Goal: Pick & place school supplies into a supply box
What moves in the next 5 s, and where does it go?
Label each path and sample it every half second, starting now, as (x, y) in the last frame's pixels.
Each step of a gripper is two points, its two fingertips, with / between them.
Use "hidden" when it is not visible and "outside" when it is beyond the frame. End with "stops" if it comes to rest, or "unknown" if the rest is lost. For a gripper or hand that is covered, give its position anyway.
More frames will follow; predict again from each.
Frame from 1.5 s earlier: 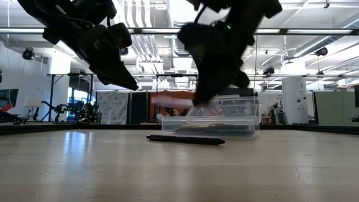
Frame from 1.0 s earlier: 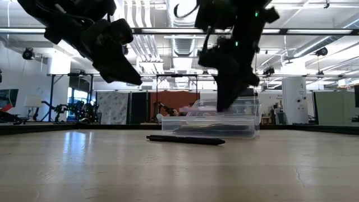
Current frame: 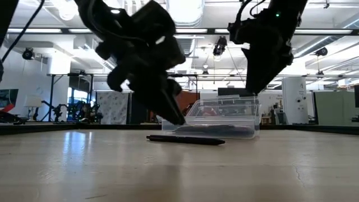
black pen: (186, 140) (184, 123) (182, 107) (204, 108) (202, 127) (200, 131) (200, 131) (200, 131) (200, 131) (198, 131) (195, 131)
robot's left gripper: (181, 123)/(178, 122) (171, 154)/(169, 155) (178, 111)/(178, 111) (209, 102)/(208, 102) (208, 97)/(207, 96) (196, 98)/(194, 97) (186, 101)/(184, 100) (167, 112)/(166, 110) (172, 119)/(171, 118) (176, 118)/(176, 117) (172, 134)/(172, 134)
robot's right gripper: (249, 93)/(256, 93) (257, 99)/(264, 98) (244, 76)/(254, 76) (247, 60)/(257, 62) (262, 72)/(273, 72) (304, 98)/(316, 101) (285, 101)/(289, 103) (274, 111)/(278, 113) (273, 121)/(277, 123) (250, 115)/(254, 117) (237, 100)/(240, 103)

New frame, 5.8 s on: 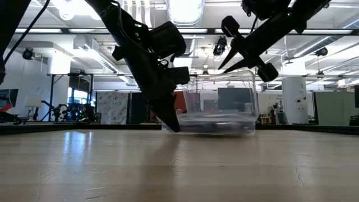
pink pen: (217, 125) (225, 127) (222, 128) (219, 128) (217, 128) (217, 128) (215, 128) (211, 127) stops
black pen: (200, 128) (210, 131) (207, 131) (204, 131) (202, 131) (202, 131) (201, 131) stops
clear plastic box with hinged lid: (211, 104) (220, 108) (217, 108) (214, 107) (212, 110) (212, 117) (209, 122) (206, 121) stops
robot's left gripper: (177, 130)/(178, 131) (171, 131)/(172, 131) (167, 120)/(168, 120) (171, 63)/(174, 62) (197, 76)/(200, 73) (187, 99)/(189, 96) (183, 105)/(185, 103) (182, 112)/(184, 110) (184, 104)/(186, 102) (172, 64)/(174, 60) (143, 76)/(145, 71)
robot's right gripper: (218, 72)/(221, 75) (218, 80)/(221, 84) (203, 72)/(206, 76) (210, 80)/(213, 84) (211, 79)/(215, 83) (206, 58)/(209, 62) (208, 110)/(212, 113) (200, 106)/(204, 109) (207, 103)/(210, 106) (206, 79)/(209, 82) (230, 41)/(232, 44)

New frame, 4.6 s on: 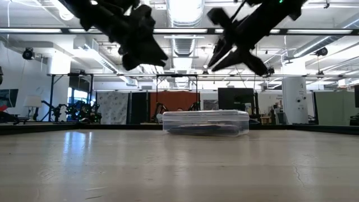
robot's left gripper: (166, 64)/(168, 59) (140, 78)/(142, 73) (143, 69)/(145, 62) (133, 60)/(134, 53) (107, 66)/(106, 59) (97, 70)/(96, 64) (92, 55)/(89, 48) (84, 53)/(80, 45) (84, 53)/(80, 45) (85, 62)/(81, 54) (84, 82)/(81, 75)
robot's right gripper: (208, 71)/(211, 74) (234, 33)/(236, 37) outside outside (263, 13)/(261, 18) (266, 34)/(263, 39) (266, 34)/(263, 39) (279, 7)/(276, 13) (292, 1)/(288, 7) (291, 27)/(288, 33) (291, 29)/(288, 34)

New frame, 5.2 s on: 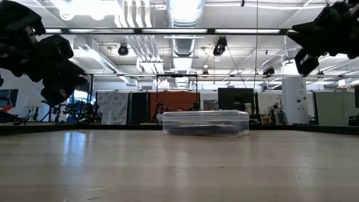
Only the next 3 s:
robot's left gripper: (82, 90)/(80, 83) (78, 106)/(76, 100) (76, 112)/(74, 107) stops

